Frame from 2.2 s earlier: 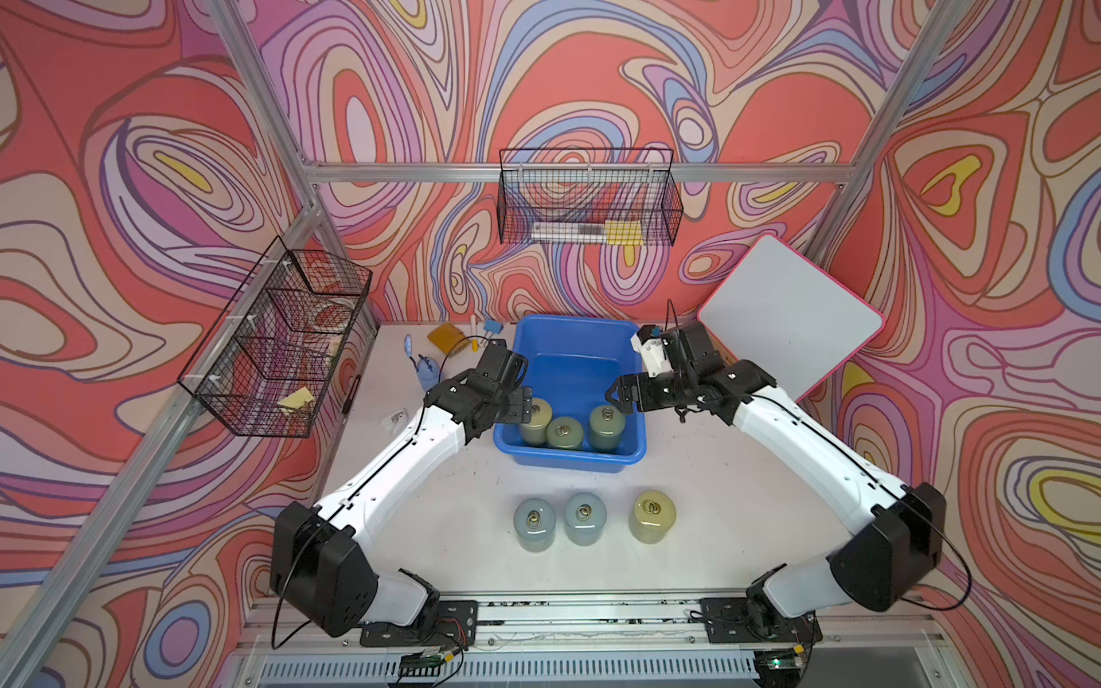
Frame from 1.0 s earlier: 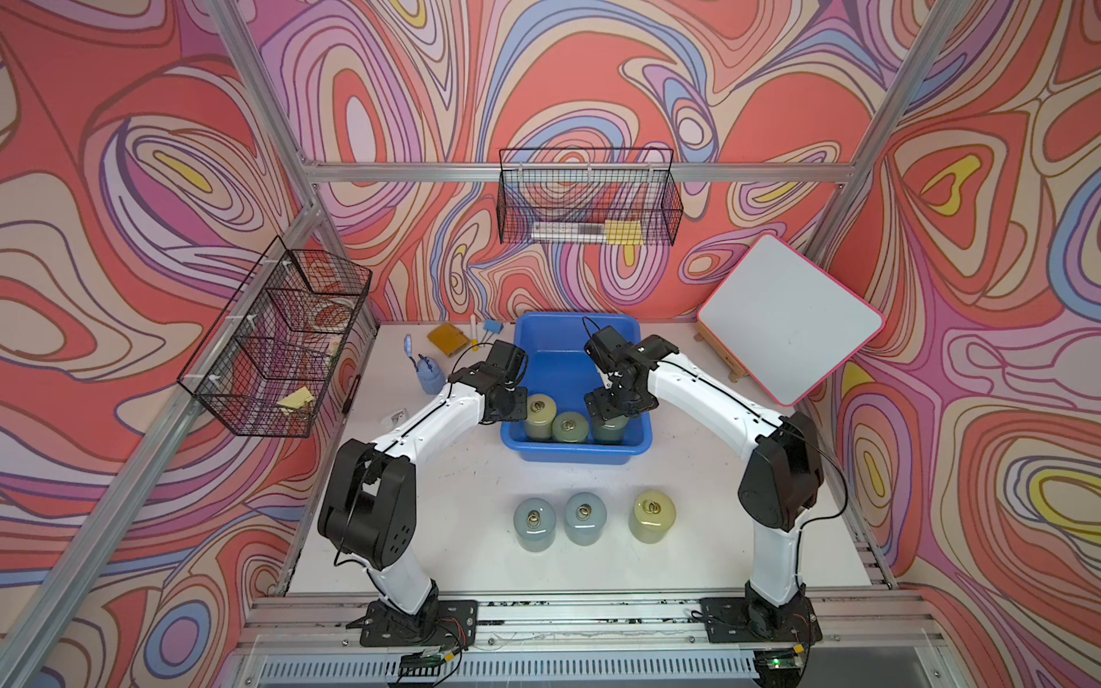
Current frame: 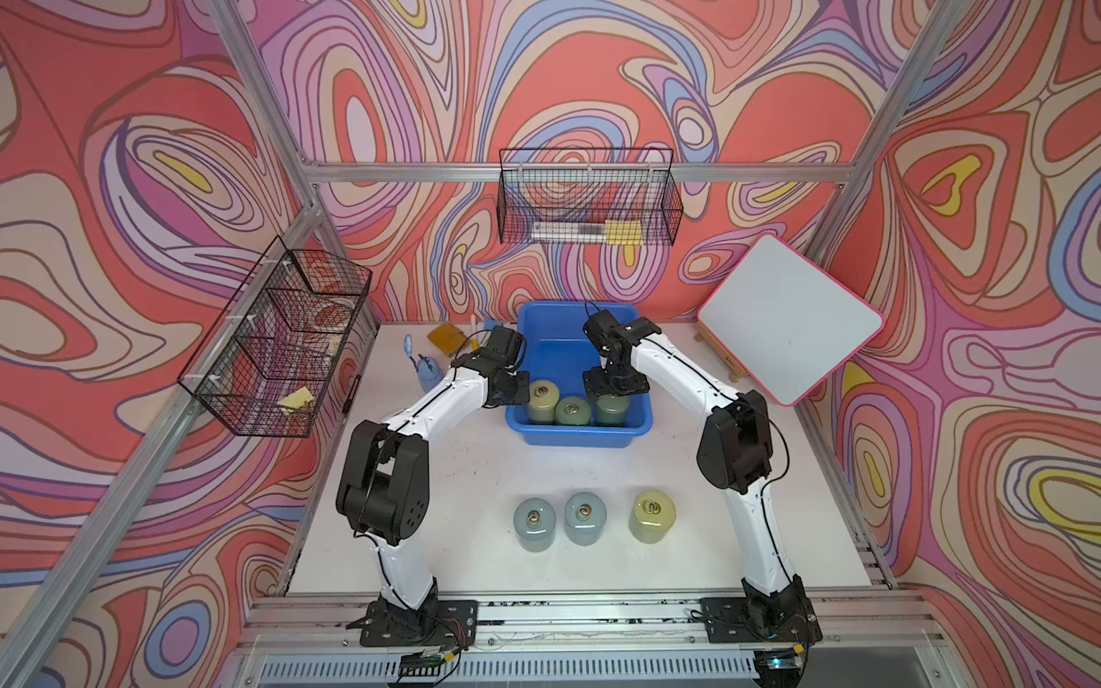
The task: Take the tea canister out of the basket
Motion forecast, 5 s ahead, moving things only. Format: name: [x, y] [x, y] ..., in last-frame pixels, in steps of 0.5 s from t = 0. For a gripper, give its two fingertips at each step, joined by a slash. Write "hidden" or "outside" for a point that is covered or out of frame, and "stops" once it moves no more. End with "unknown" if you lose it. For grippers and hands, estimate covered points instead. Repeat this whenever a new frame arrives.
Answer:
green tea canister: [611, 406] [609, 406] [609, 406] [607, 399] [615, 387] [623, 386] [639, 401] [662, 432] [669, 456] [666, 467] [664, 472]
robot's left gripper: [512, 394]/[520, 393] [512, 394]/[520, 393] [511, 393]/[521, 393] [498, 391]/[529, 388] [483, 382]/[524, 375] [476, 384]/[518, 377] [473, 382]/[516, 375] [470, 390]/[513, 382] stops
robot's right gripper: [594, 399]/[630, 393] [592, 400]/[627, 395] [593, 400]/[626, 395] [592, 388]/[625, 384] [598, 377]/[633, 373] [605, 372]/[642, 369] [620, 383]/[658, 380] [646, 419]/[687, 416] [652, 443]/[692, 441] [650, 453]/[689, 453] [648, 462]/[686, 461]

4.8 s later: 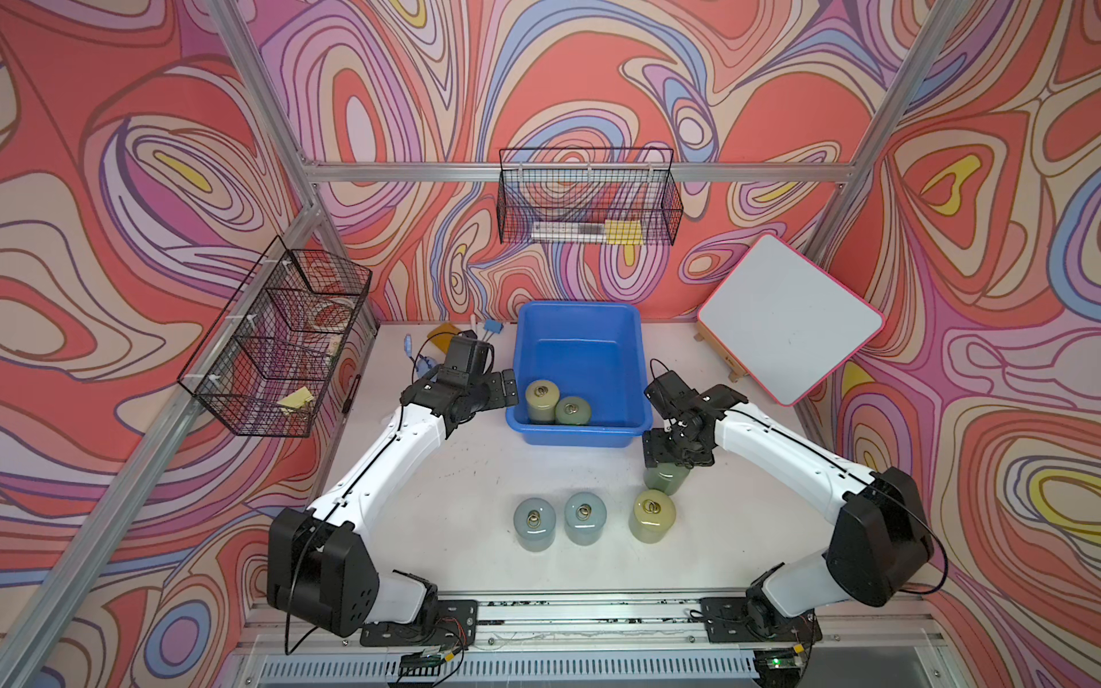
robot's left gripper: [470, 394]/[513, 386] [471, 403]/[513, 395] [470, 401]/[513, 392] [470, 401]/[513, 392] [477, 410]/[517, 403] stops
robot's right gripper: [650, 460]/[688, 459] [646, 464]/[683, 464] [644, 464]/[681, 464] [641, 462]/[685, 463] [633, 422]/[676, 421] [591, 412]/[631, 404] [565, 412]/[603, 401] [557, 418]/[593, 405] stops

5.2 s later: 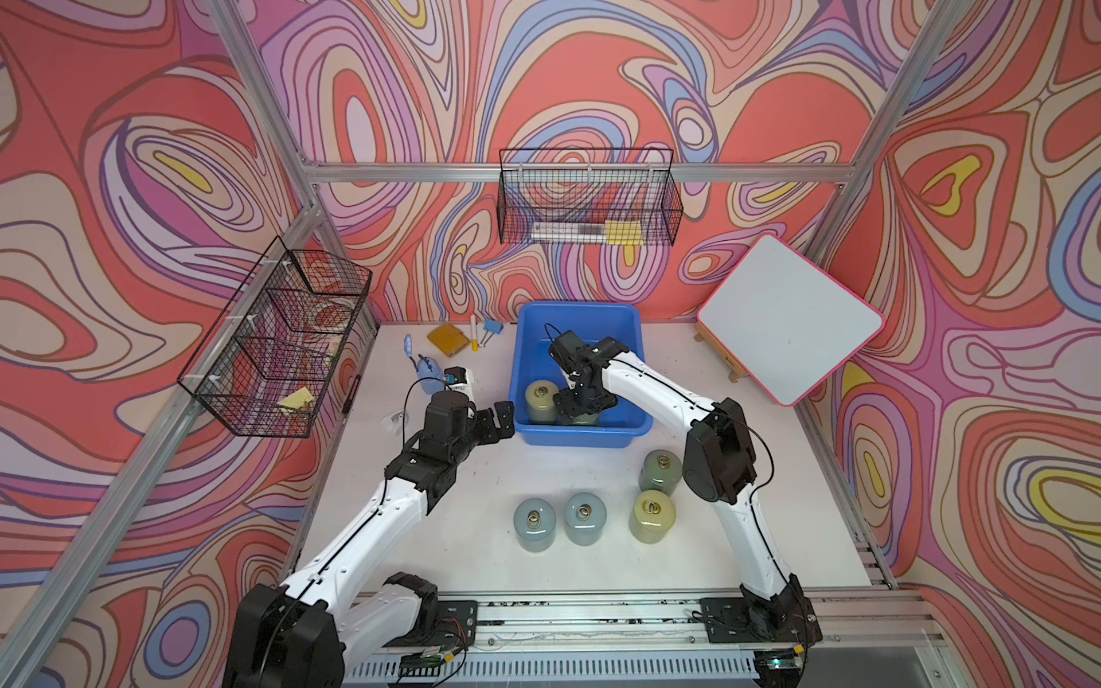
green tea canister: [583, 411] [583, 404] [587, 397] [602, 404] [605, 440] [608, 462] [606, 472] stops
robot's right gripper: [566, 418]/[597, 406] [566, 407]/[598, 395] [571, 394]/[605, 383] [587, 398]/[623, 389] [589, 433]/[628, 422] [592, 457]/[631, 447] [591, 466]/[629, 458] [588, 472]/[625, 465] [585, 474]/[622, 469] stops

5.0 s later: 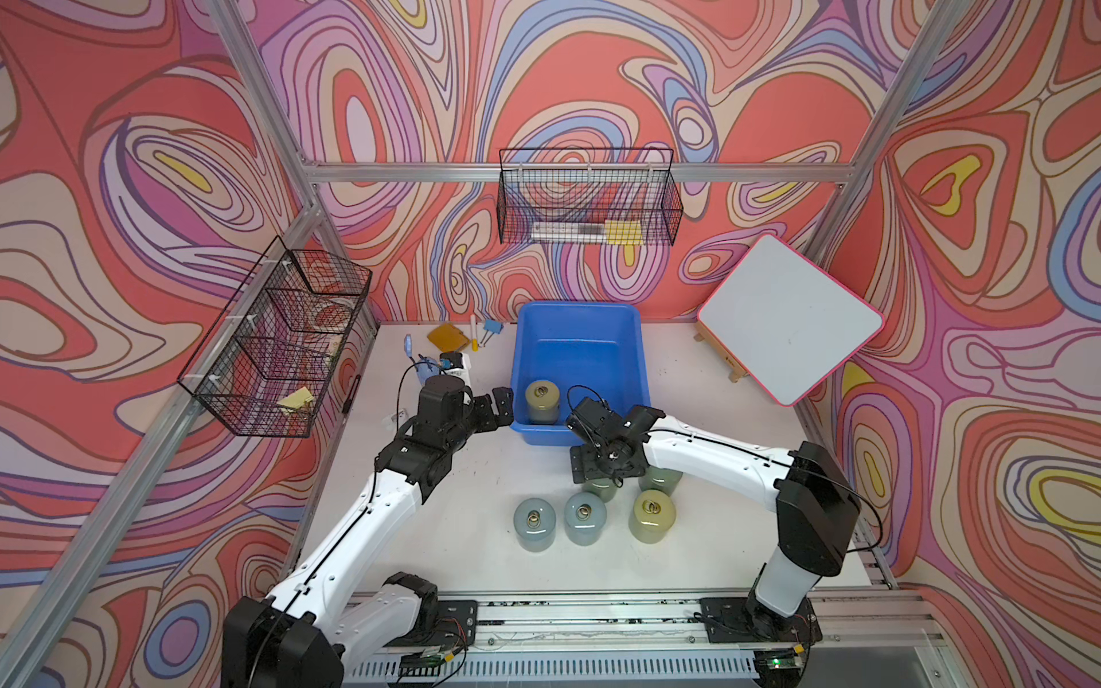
yellowish tea canister: [542, 401] [542, 401] [542, 401] [543, 401] [544, 402] [546, 402] [552, 402] [556, 404] [557, 402] [560, 401] [563, 387]
robot's left gripper: [470, 399]/[511, 392] [486, 387]/[528, 379] [517, 386]/[560, 386] [522, 398]/[564, 395] [525, 404]/[565, 398] [531, 397]/[570, 392] [538, 392]/[576, 390] [540, 397]/[575, 395] [541, 394]/[574, 392] [545, 393]/[578, 391] [548, 374]/[583, 373]
robot's right gripper: [579, 471]/[621, 467] [602, 435]/[646, 431] [642, 412]/[687, 409] [650, 400]/[695, 398] [651, 405]/[694, 404] stops

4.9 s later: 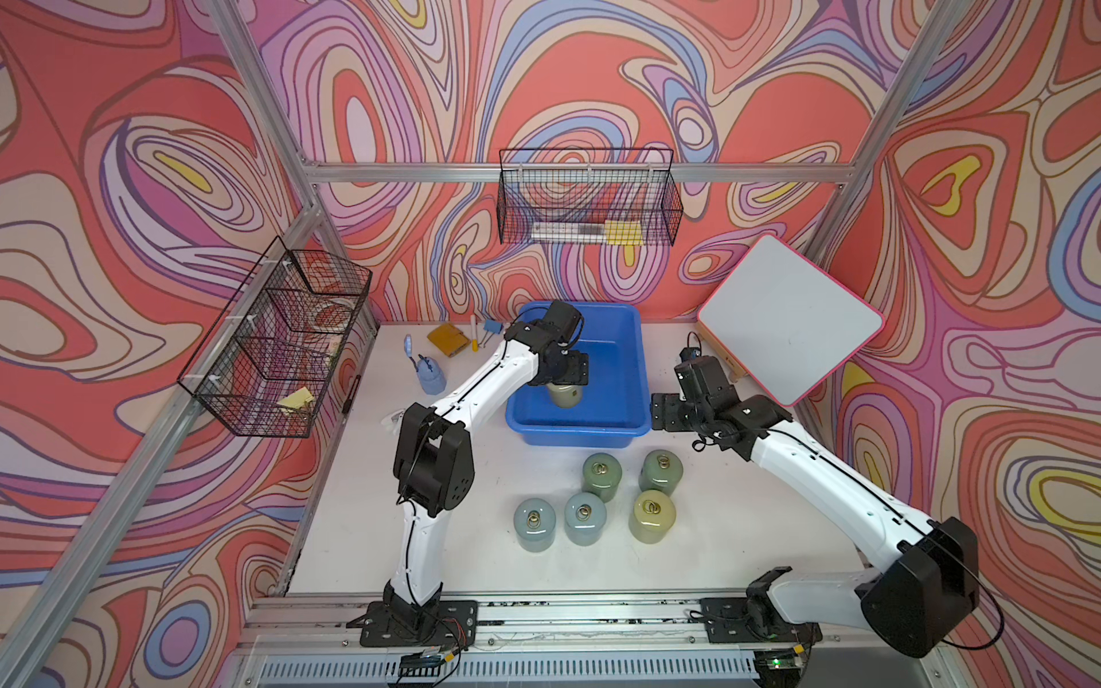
yellowish tea canister: [564, 389] [556, 382] [533, 392] [514, 436] [518, 456] [531, 466] [540, 475] stops
robot's left gripper: [548, 377]/[583, 376] [539, 369]/[576, 369] [512, 378]/[553, 377] [490, 424]/[530, 422] [496, 447]/[534, 443] [513, 455]/[550, 453] [524, 465]/[561, 466] [530, 466]/[567, 468] [528, 465]/[565, 467] [528, 460]/[572, 460] [515, 435]/[561, 436]

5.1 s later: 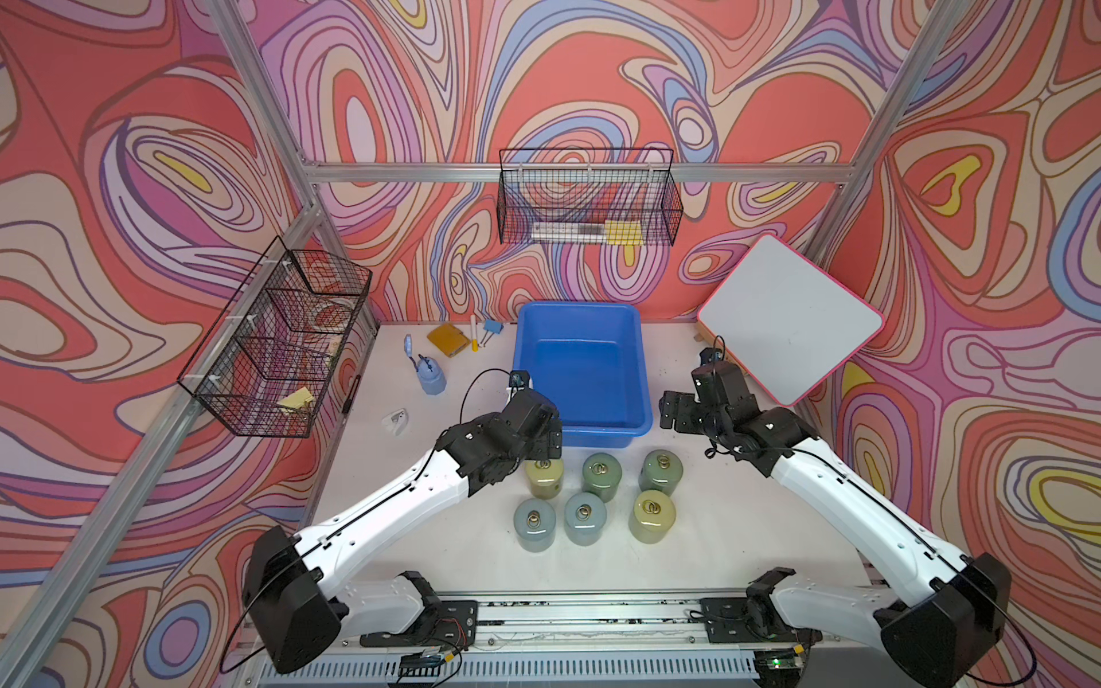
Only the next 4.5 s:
robot's left gripper: [507, 428]/[555, 430] [473, 411]/[522, 418] [444, 395]/[492, 396] [418, 396]/[464, 395] [421, 419]/[463, 419] stops
robot's right gripper: [663, 403]/[709, 407] [664, 390]/[711, 395] [703, 376]/[752, 390] [734, 377]/[779, 394] [729, 380]/[773, 395] [724, 378]/[768, 392] [709, 398]/[750, 407] stops

